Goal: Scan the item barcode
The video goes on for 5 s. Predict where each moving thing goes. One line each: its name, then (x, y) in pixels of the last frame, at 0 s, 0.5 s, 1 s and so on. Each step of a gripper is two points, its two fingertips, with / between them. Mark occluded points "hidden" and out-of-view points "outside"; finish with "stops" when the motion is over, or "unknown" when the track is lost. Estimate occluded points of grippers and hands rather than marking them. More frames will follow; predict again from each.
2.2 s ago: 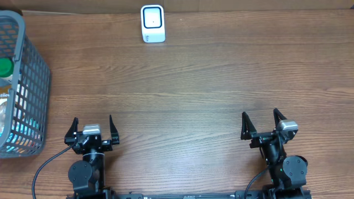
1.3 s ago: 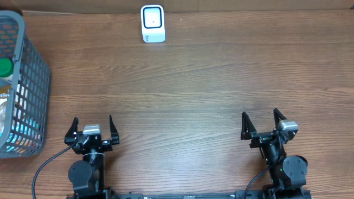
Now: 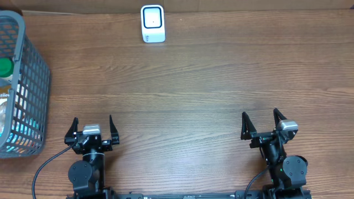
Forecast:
robot's left gripper: (78, 119)/(109, 116) (78, 119)/(109, 116) (77, 119)/(109, 116) (75, 117)/(107, 113) (76, 102)/(109, 101) (78, 72)/(110, 71) (94, 92)/(119, 84) outside outside outside/(1, 45) outside/(12, 57)

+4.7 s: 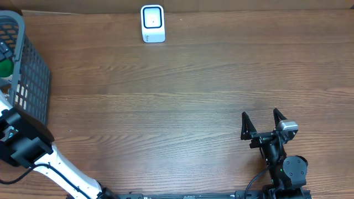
green-lidded jar: (4, 70) (4, 70) (4, 70) hidden hidden (36, 26) (91, 37) (162, 59) (190, 77) (199, 87) (198, 90)
robot's left gripper: outside/(3, 51) outside/(16, 60) outside/(18, 65) outside/(17, 64) outside outside (78, 30)/(98, 25) (158, 52)/(176, 54) (190, 72)/(206, 75) (194, 79)/(209, 83) (188, 84)/(212, 89)

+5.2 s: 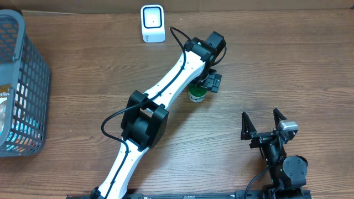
small orange and white packet: (19, 148) (19, 148) hidden (19, 148) (22, 145) (25, 143) (25, 143) (25, 143) (29, 141) stops
robot's left gripper: (188, 83)/(212, 89) (155, 41)/(185, 42) (12, 53)/(43, 30) outside outside/(11, 101) (7, 138)/(24, 116) (8, 139)/(25, 120) (11, 140)/(26, 123) (17, 132)/(18, 131) (14, 129)/(14, 129) outside

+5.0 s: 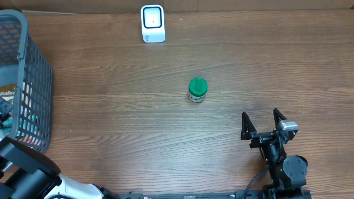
teal wipes packet: (19, 122) (24, 122) (24, 122) (24, 122) (25, 122) (25, 122) (25, 122) (25, 123) (22, 123) (9, 86) (10, 25)
robot's left gripper: (1, 119)/(1, 119) outside/(4, 107) (1, 134)/(21, 110) (11, 137)/(24, 111) (16, 134)/(24, 111) (18, 127)/(21, 117) (18, 133)/(26, 116) (18, 131)/(24, 119) (20, 130)/(23, 123) outside outside

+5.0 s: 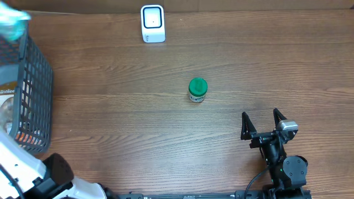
teal wipes packet: (10, 21) (100, 35) (151, 70) (166, 96) (167, 101) stops
robot's left gripper: outside (101, 32)/(110, 28) (149, 68)/(157, 67) (163, 95)/(171, 94) (159, 98)/(176, 96) (140, 59)/(161, 56) (34, 61)/(55, 44) outside outside/(7, 112) (16, 150)/(25, 128) (17, 152)/(26, 130)

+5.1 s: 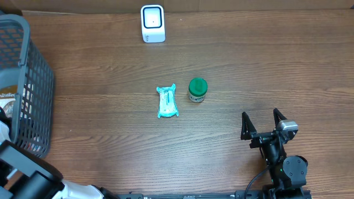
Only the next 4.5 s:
small orange and white packet: hidden hidden hidden hidden (79, 58) (122, 87) (137, 106) (137, 110) (132, 108) (133, 112)
robot's left gripper: (18, 153)/(28, 131) (26, 147)/(27, 144) (12, 130)/(12, 129) outside (84, 45)/(85, 45) (129, 84)/(130, 84) (135, 99)/(136, 99) (136, 101)/(137, 101) (130, 101)/(131, 101) (128, 99)/(143, 101)

